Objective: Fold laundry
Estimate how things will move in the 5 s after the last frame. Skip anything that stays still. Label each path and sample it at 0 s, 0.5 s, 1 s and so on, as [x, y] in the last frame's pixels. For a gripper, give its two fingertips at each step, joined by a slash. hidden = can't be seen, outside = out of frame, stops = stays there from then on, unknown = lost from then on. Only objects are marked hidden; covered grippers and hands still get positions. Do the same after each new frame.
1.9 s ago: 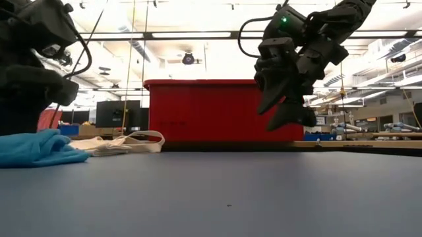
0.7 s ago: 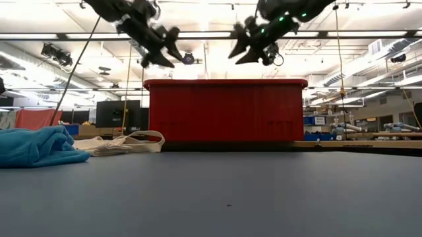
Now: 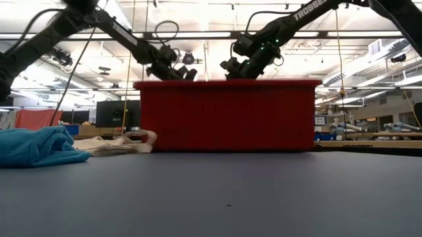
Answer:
red plastic bin: [228, 115] [228, 115] [228, 115] [228, 115] [228, 115] [228, 115] [228, 115] [223, 114] [217, 112] stops
dark gray cargo shorts: hidden hidden hidden [213, 53] [242, 29] [267, 59] [279, 119] [280, 142] stops
robot's left gripper: [195, 98]/[202, 93] [201, 102]/[206, 97] [206, 97]/[206, 97] outside outside outside [236, 62]/[237, 59] [217, 93]/[221, 88] [204, 88]/[207, 84] [207, 84]/[210, 79] [194, 62]/[198, 57]
robot's right gripper: [222, 99]/[229, 104] [230, 104]/[238, 108] [228, 99]/[236, 104] [238, 63]/[245, 68] [274, 21]/[280, 28] [286, 24]/[291, 34] [266, 68]/[272, 79] [255, 81]/[262, 88] [262, 85]/[269, 94] [255, 118]/[263, 128] [254, 142]/[256, 144]

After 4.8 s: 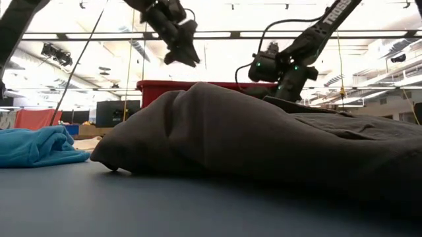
dark gray cargo shorts: [280, 142] [281, 143] [283, 144] [284, 144] [284, 144] [284, 144] [279, 142] [294, 113] [310, 86] [314, 85] [318, 82]
robot's left gripper: [197, 65]/[200, 61] [201, 71]/[205, 65] [199, 113]/[205, 108] [193, 141]/[205, 132] [201, 153]/[213, 144] [201, 153]/[213, 145] [205, 150]/[216, 141] [210, 78]/[216, 61] [225, 25]/outside [222, 36]/[229, 8] [229, 25]/outside
robot's right gripper: [253, 142]/[263, 150] [260, 117]/[261, 117] [269, 133]/[269, 133] [266, 125]/[272, 130] [268, 127]/[281, 133] [257, 139]/[272, 153] [261, 129]/[262, 130] [282, 9]/[281, 11] outside outside outside

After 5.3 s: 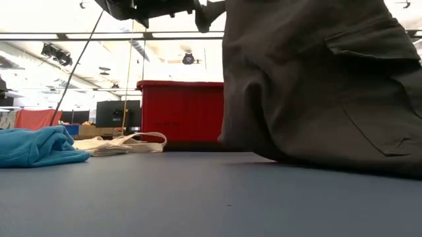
dark gray cargo shorts: [320, 79] [309, 83] [272, 77] [235, 71] [234, 83] [248, 66] [247, 62] [235, 66] [233, 71] [272, 78] [274, 79]
robot's left gripper: [236, 2]/outside [245, 1]/outside outside outside [219, 15]/[219, 15] outside outside outside outside outside outside
robot's right gripper: outside outside outside outside [282, 29]/[282, 31] outside outside outside outside outside outside

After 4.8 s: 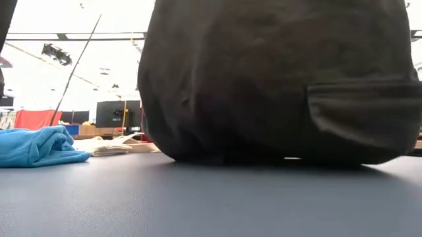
dark gray cargo shorts: [280, 76] [261, 84] [229, 68] [262, 85] [280, 102] [270, 120] [262, 130] [261, 132] [264, 136] [276, 139] [278, 137]
robot's left gripper: outside [211, 21]/[211, 20] outside outside [215, 48]/[215, 46] [224, 89]/[224, 89] [229, 118]/[229, 117] [223, 103]/[227, 95] [229, 93]/[227, 79] [202, 149]/[206, 135] [124, 91]/[136, 80]
robot's right gripper: outside [274, 13]/[274, 14] outside [299, 7]/[299, 9] [321, 67]/[322, 69] [289, 107]/[290, 108] [291, 128]/[298, 131] [260, 80]/[265, 88] [280, 145]/[283, 147] [302, 138]/[305, 141] [282, 77]/[288, 91]

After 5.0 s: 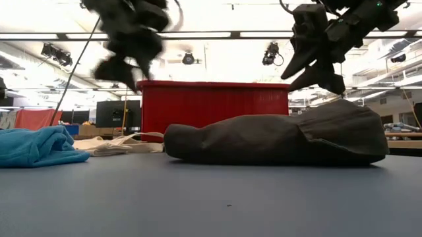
folded blue garment: [32, 148] [37, 149] [42, 149] [47, 149] [69, 149] [69, 149] [68, 150] [64, 150] [76, 146] [132, 97] [208, 34]
robot's left gripper: [134, 93]/[146, 81] [13, 95]/[38, 92] outside [1, 167]/[45, 147] [11, 107]/[44, 95] outside/[28, 116] outside/[2, 152] outside/[17, 160] [55, 160]/[69, 151] [117, 117]/[119, 115] [191, 37]/[192, 35]
robot's right gripper: [282, 78]/[288, 90] [275, 80]/[289, 104] [279, 80]/[291, 105] [280, 78]/[292, 104] [265, 50]/[271, 86] [157, 71]/[165, 100] [118, 135]/[134, 153] [103, 152]/[110, 161] [113, 148]/[114, 150] [155, 101]/[156, 103] [229, 43]/[230, 45]

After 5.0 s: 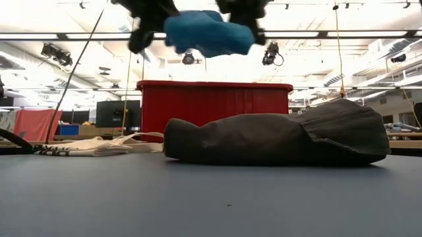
dark gray cargo shorts: [278, 137] [278, 137] [278, 137] [278, 137] [215, 136] [69, 132] [20, 125] [17, 124] stops
folded blue garment: [208, 34] [253, 105] [253, 110] [253, 111] [183, 113] hidden hidden hidden hidden hidden hidden
robot's left gripper: [191, 37]/[192, 35] [223, 112]/[225, 110] [214, 102]/[223, 87] [239, 82]/[244, 68] [162, 155]/[167, 152] [106, 69]/[110, 60] [95, 75]/[99, 69] [171, 68]/[175, 63] [171, 60]/[175, 58] [175, 75]/[179, 73] [183, 94]/[186, 92]
robot's right gripper: [229, 43]/[230, 45] [280, 114]/[281, 115] [278, 97]/[290, 107] [313, 115]/[325, 119] [277, 151]/[286, 157] [142, 147]/[152, 156] [119, 123]/[131, 132] [209, 64]/[214, 71] [241, 60]/[245, 61] [259, 84]/[264, 85] [269, 88]/[274, 91]

